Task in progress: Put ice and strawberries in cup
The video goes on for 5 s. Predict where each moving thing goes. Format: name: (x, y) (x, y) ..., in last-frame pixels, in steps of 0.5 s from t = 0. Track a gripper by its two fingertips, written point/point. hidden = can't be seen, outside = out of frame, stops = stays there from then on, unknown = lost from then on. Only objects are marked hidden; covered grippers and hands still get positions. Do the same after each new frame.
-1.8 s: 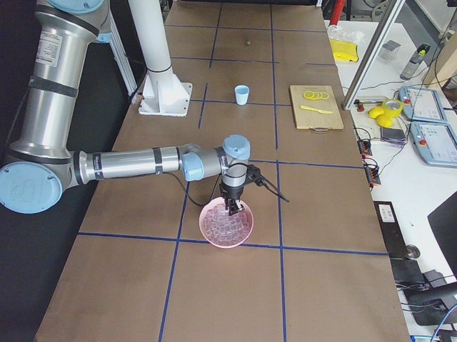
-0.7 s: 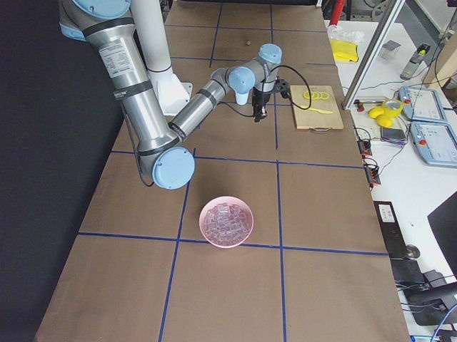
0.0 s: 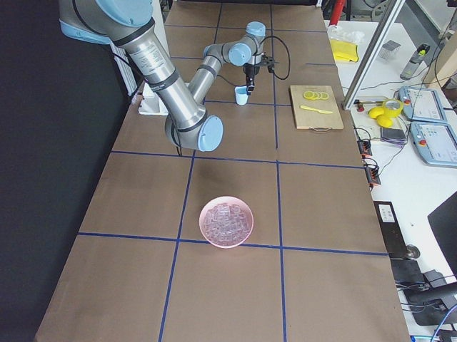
clear ice cube: (250, 93) (247, 89) (244, 88) (242, 88) hidden hidden hidden hidden hidden hidden hidden
robot's left gripper: outside outside outside outside outside outside outside outside/(256, 2) (254, 13)/(253, 18) (250, 26)/(250, 33) (248, 33)/(248, 40)
robot's right gripper: (248, 92)/(249, 95) (245, 88)/(246, 91) (241, 87)/(241, 89) (239, 87)/(240, 89) (239, 85)/(240, 89) (240, 83)/(241, 90) (243, 77)/(245, 88) (254, 74)/(254, 85) (259, 86)/(261, 99) (261, 104)/(266, 118) (265, 121)/(272, 136)

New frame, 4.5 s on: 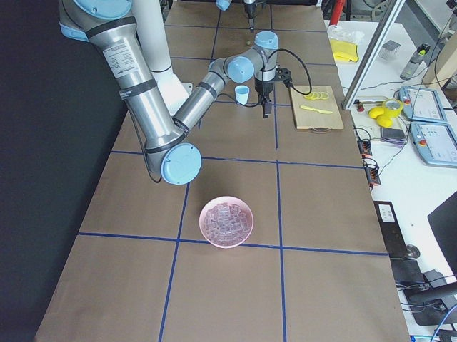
small strawberry: (248, 43) (248, 43) (248, 43) (248, 43) (248, 43) (248, 43) (248, 42) (250, 41) (250, 43) (248, 51) (245, 63)
robot's left gripper: (250, 26)/(250, 32) (248, 33)/(248, 40) (249, 37)/(249, 44) (249, 38)/(249, 45) (248, 38)/(248, 45) (248, 39)/(247, 45) (247, 41)/(247, 44) (247, 40)/(247, 43) (252, 38)/(252, 41) (249, 47)/(250, 50) (240, 62)/(241, 66)
robot's right gripper: (261, 104)/(265, 117) (265, 120)/(272, 135) (266, 131)/(273, 147) (266, 132)/(273, 148) (266, 132)/(273, 148) (266, 132)/(273, 148) (265, 132)/(273, 148) (266, 133)/(273, 148) (266, 142)/(274, 160) (269, 170)/(277, 191) (270, 202)/(278, 226)

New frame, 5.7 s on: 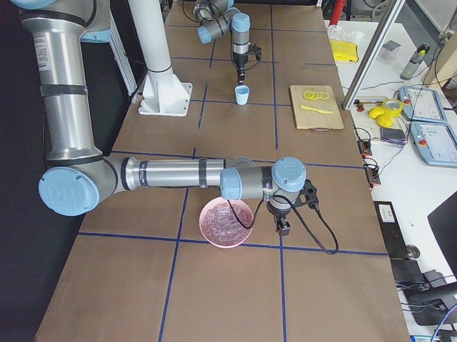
robot's left gripper: (238, 82)/(239, 85) (238, 85)/(238, 88) (238, 83)/(239, 89) (240, 79)/(242, 88) (250, 66)/(252, 76) (261, 42)/(261, 52) (270, 20)/(268, 28) (274, 4)/(271, 11) outside/(266, 1) outside outside
robot's right gripper: (271, 205)/(279, 229) (271, 206)/(279, 230) (271, 206)/(279, 230) (271, 207)/(279, 231) (266, 214)/(273, 239) (266, 219)/(271, 244) (268, 217)/(271, 243) (266, 218)/(269, 244) (263, 218)/(265, 244) stops

